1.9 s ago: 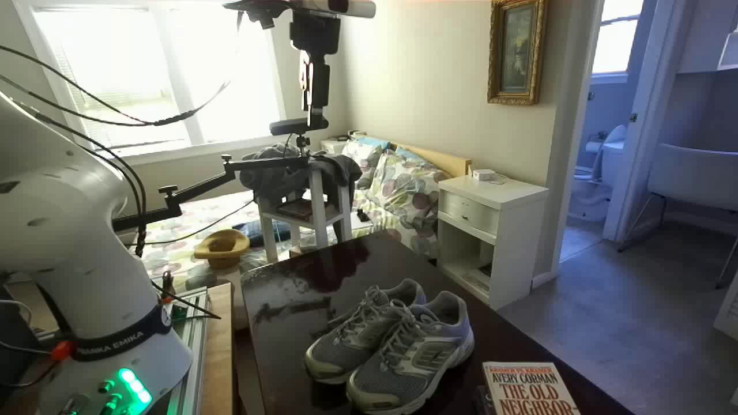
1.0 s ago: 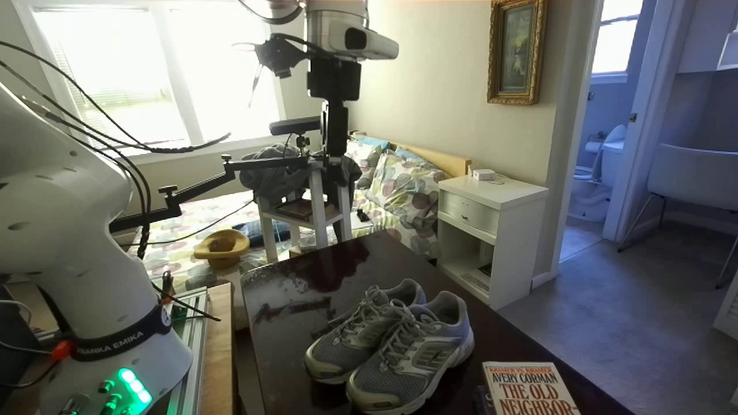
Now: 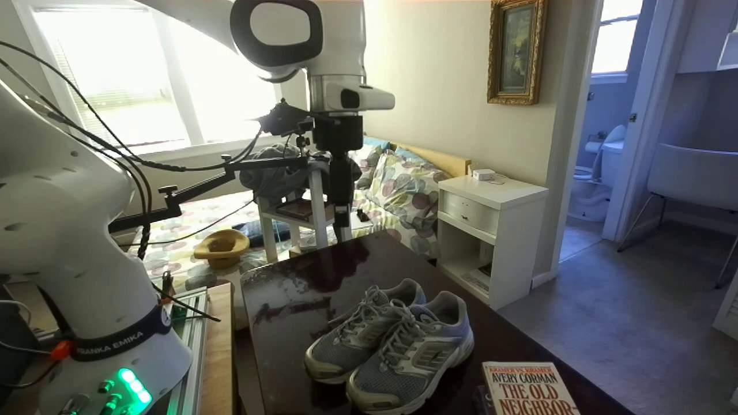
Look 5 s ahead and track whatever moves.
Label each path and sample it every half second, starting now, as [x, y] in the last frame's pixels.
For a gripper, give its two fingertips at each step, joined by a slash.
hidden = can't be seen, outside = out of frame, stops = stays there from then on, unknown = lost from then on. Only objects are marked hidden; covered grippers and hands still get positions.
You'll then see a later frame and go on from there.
grey shoelace: [361, 311] [361, 311] [361, 311] [360, 312] [360, 312] [360, 312] [359, 312] [359, 311] [359, 307] [359, 302] [359, 296]
gripper: [343, 226]/[344, 210] [330, 268]/[340, 248] [326, 300]/[335, 282] [344, 315]/[349, 294] [348, 322]/[350, 310] [348, 317]/[348, 316] [348, 317]/[348, 316] [348, 316]/[348, 313] [348, 313]/[348, 312] [349, 305]/[349, 305] [345, 289]/[345, 288]

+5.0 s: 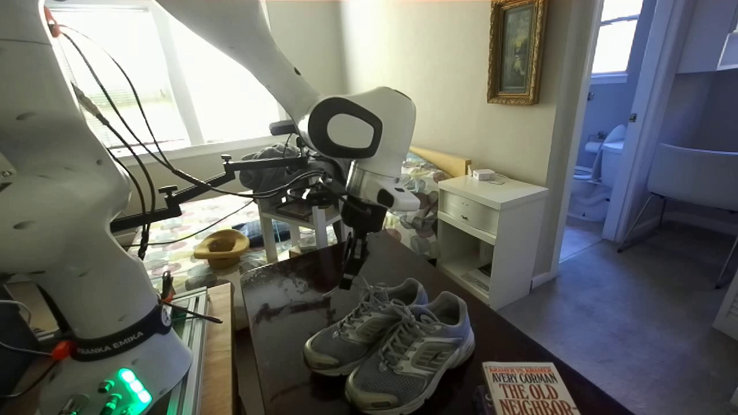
grey shoelace: [359, 296] [359, 286] [361, 277] [364, 270] [366, 265] [369, 260] [372, 264] [366, 303] stops
gripper: [345, 289]/[345, 288] [345, 276]/[345, 275] [346, 262]/[346, 261] [350, 251]/[350, 251] [353, 240]/[353, 240] [356, 223]/[356, 223] [357, 219]/[357, 219] [358, 218]/[356, 209] [357, 229]/[352, 214] [350, 270]/[357, 252] [346, 294]/[366, 277]

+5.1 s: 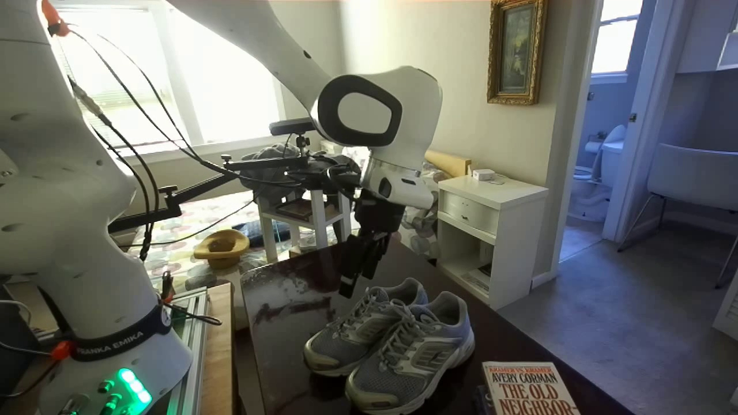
grey running shoe: [363, 326] [363, 326] [362, 327] [356, 330] [347, 334] stops
grey shoelace: [366, 305] [366, 306] [363, 307] [353, 309] [343, 311] [343, 311] [341, 313] [336, 314] stops
gripper: [347, 296]/[367, 279] [348, 310]/[372, 294] [348, 316]/[373, 300] [326, 304]/[352, 295] [315, 292]/[340, 291] [340, 304]/[362, 298] [349, 307]/[368, 299] [334, 303]/[353, 298] [327, 302]/[346, 299] [331, 307]/[349, 304] [318, 308]/[334, 306]

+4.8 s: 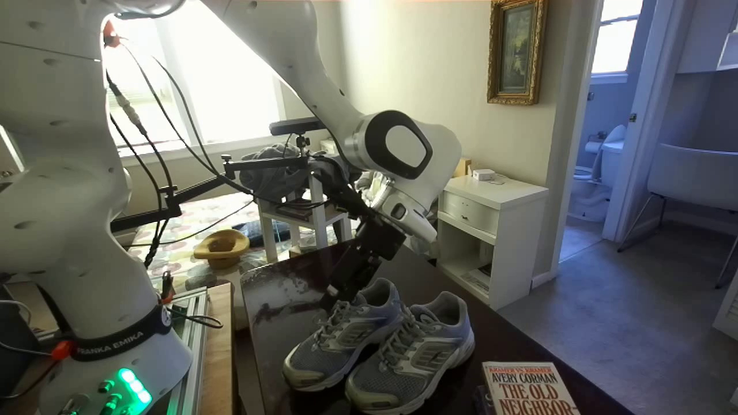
gripper: [326, 309]/[343, 306] [312, 305]/[327, 306] [319, 306]/[332, 307] [338, 306]/[350, 304] [345, 307]/[357, 304] [327, 301]/[338, 301] [327, 303]/[336, 303] [347, 305]/[356, 302] [346, 305]/[356, 303] [341, 294]/[359, 298] [330, 284]/[349, 292]

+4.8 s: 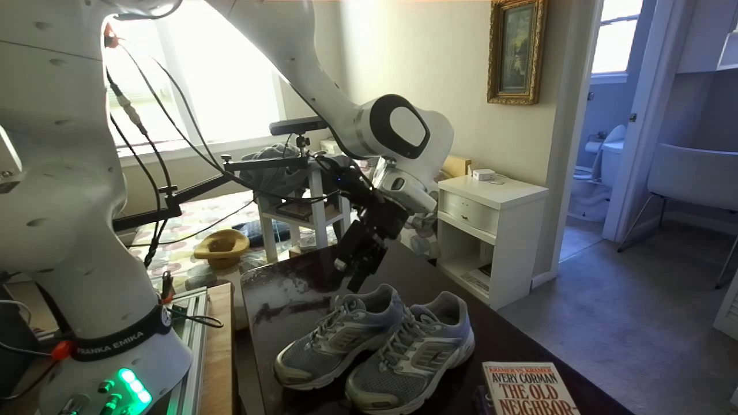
gripper: [334, 285]/[353, 292] [325, 287]/[346, 295] [335, 303]/[355, 305] [328, 306]/[348, 309] [314, 302]/[333, 308] [320, 304]/[339, 308] [331, 309]/[349, 311] [325, 313]/[343, 315] [327, 312]/[344, 314] [331, 311]/[348, 312] [326, 309]/[341, 310]

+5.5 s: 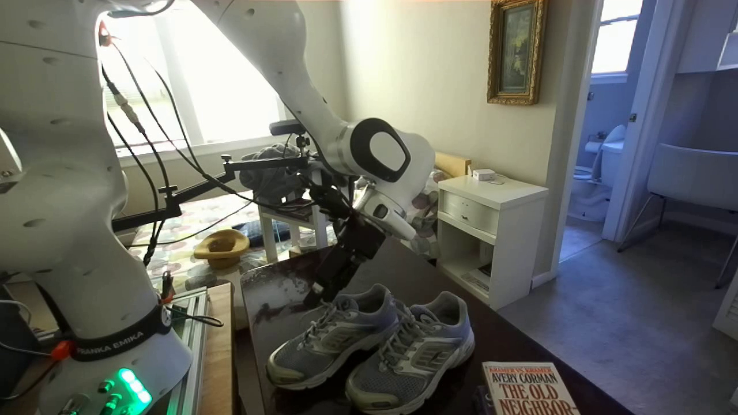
grey running shoe: [333, 337] [327, 337] [323, 339] stops
gripper: [310, 307]/[325, 306] [303, 305]/[317, 302] [300, 299]/[315, 297] [299, 292]/[313, 292] [289, 288]/[304, 291] [305, 297]/[318, 296] [309, 300]/[321, 300] [311, 304]/[319, 306] [322, 307]/[329, 308] [316, 310]/[322, 312] [302, 305]/[307, 310]

